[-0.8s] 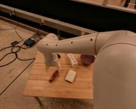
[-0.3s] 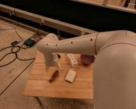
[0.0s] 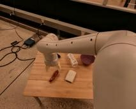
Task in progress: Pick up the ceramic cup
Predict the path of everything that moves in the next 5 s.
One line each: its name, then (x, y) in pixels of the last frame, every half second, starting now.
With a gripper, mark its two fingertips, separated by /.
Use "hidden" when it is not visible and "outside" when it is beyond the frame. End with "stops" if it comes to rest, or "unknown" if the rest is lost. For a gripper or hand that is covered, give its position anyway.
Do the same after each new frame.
robot's right gripper: (47, 73)/(60, 71) (47, 73)/(60, 71) (47, 73)/(60, 71) (47, 72)/(60, 70) (48, 65)/(60, 63) (49, 60)/(60, 59) (46, 57)/(57, 55) (44, 54)/(55, 52) (45, 51)/(56, 50) (46, 54)/(56, 53) (48, 55)/(53, 55)

